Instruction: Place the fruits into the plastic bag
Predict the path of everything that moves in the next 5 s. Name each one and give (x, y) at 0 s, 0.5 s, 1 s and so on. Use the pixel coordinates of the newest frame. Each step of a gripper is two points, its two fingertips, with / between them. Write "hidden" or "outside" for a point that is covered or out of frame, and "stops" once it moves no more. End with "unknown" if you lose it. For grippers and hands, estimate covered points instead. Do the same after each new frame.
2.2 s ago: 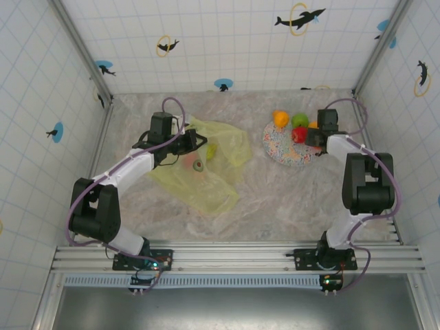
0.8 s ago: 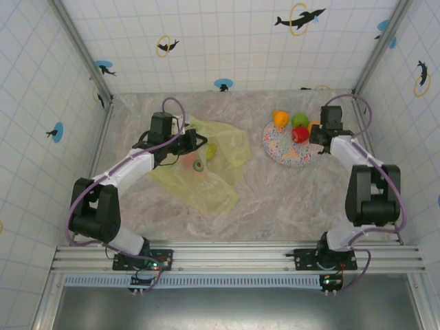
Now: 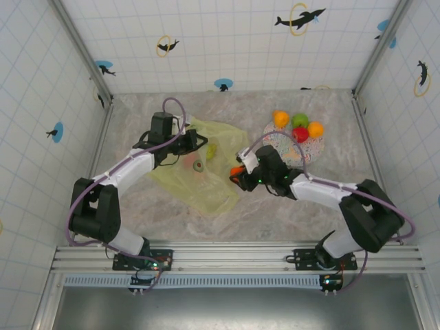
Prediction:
small red-orange tangerine: (236, 173) (220, 169) (213, 158) (211, 152) (209, 150) (207, 153) (205, 155) stops
robot's right gripper: (231, 178)/(239, 169) (213, 174)/(221, 166) (204, 160)/(214, 154) (200, 154)/(211, 149) (196, 152)/(212, 146) (204, 161)/(220, 152) (218, 170)/(231, 160) (243, 153)/(260, 145) (292, 131)/(316, 134) (289, 129)/(312, 131) (289, 135)/(310, 137)

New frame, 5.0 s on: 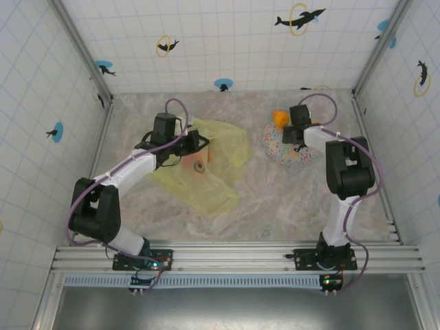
red apple: hidden hidden hidden (273, 155) (237, 169) (217, 166) (217, 152) (217, 143) stops
robot's right gripper: (289, 135)/(310, 136) (291, 135)/(308, 135) (294, 140)/(308, 140) (262, 157)/(276, 153) (228, 182)/(238, 173) (211, 171)/(220, 162) (212, 146)/(225, 143) (207, 140)/(223, 139) (210, 146)/(229, 142) (221, 162)/(236, 154) (240, 166)/(255, 161)

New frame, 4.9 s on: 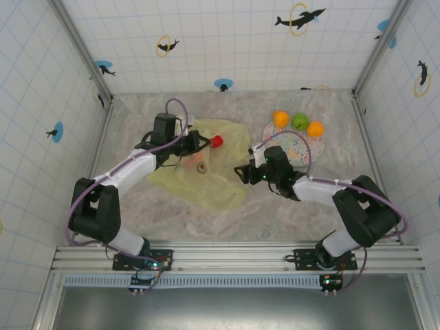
yellow-green plastic bag: (205, 164) (205, 164) (205, 163) (205, 162) (205, 162) (210, 158) (213, 158) (215, 160) (217, 162) (219, 159) (220, 159)
small red-orange tangerine: (198, 155) (198, 155) (198, 155) (198, 155) (198, 155) (208, 155) stops
red apple: (216, 141) (216, 141) (216, 140) (216, 140) (216, 140) (219, 141) (221, 152) (224, 152) (227, 151) (227, 147) (226, 146)
robot's left gripper: (209, 142)/(209, 142) (210, 141)/(210, 141) (212, 138)/(212, 138) (211, 138)/(211, 138) (210, 137)/(210, 137) (201, 131)/(201, 131) (197, 127)/(197, 127) (202, 131)/(202, 131) (206, 135)/(206, 135) (207, 137)/(207, 137) (207, 138)/(207, 138)
robot's right gripper: (235, 169)/(249, 162) (260, 163)/(277, 161) (253, 172)/(268, 171) (236, 170)/(249, 169) (229, 167)/(232, 167) (230, 146)/(230, 146) (243, 159)/(243, 159) (246, 158)/(259, 156) (247, 159)/(265, 153) (242, 139)/(257, 138) (262, 135)/(280, 132)

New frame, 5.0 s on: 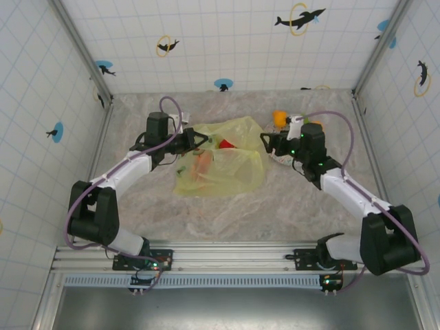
yellow-orange pear-shaped fruit: (280, 119) (280, 120) (280, 122) (279, 123) (278, 125) (278, 133) (257, 160) (235, 165) (217, 166) stops
robot's right gripper: (261, 135)/(279, 133) (273, 115)/(294, 114) (270, 112)/(290, 110) (268, 116)/(285, 113) (271, 120)/(283, 117) (274, 135)/(288, 131) (250, 162)/(259, 154) (220, 169)/(227, 160) (212, 165)/(221, 158) (212, 167)/(225, 157) (225, 166)/(238, 156)

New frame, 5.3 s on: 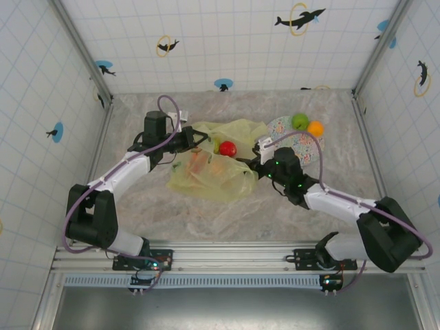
green apple: (300, 121) (300, 121) (300, 121) (299, 121) (298, 122) (297, 123) (296, 123) (295, 124) hidden (276, 131) (271, 159)
robot's right gripper: (237, 159)/(252, 150) (254, 150)/(270, 143) (290, 128)/(313, 129) (291, 116)/(313, 118) (290, 113)/(311, 112) (287, 117)/(306, 116) (287, 120)/(304, 118) (285, 119)/(300, 118) (279, 106)/(295, 106) (266, 130)/(280, 125) (262, 161)/(273, 153)

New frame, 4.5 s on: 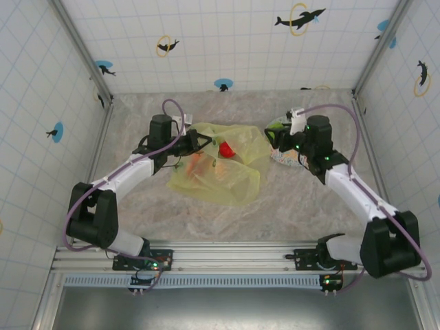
yellow-orange pear-shaped fruit: (220, 171) (220, 171) (220, 170) (217, 169) (217, 168) (217, 165) (217, 164) (217, 161) (214, 162) stops
green apple: (276, 131) (271, 159) (258, 173) (239, 175) (222, 176) (210, 178) stops
robot's right gripper: (266, 130)/(280, 126) (261, 161)/(273, 154) (247, 177)/(257, 168) (228, 179)/(236, 170) (222, 175)/(232, 166) (207, 181)/(216, 172) (203, 180)/(213, 170) (208, 178)/(220, 167) (239, 175)/(253, 165) (258, 166)/(274, 157) (296, 129)/(322, 130)

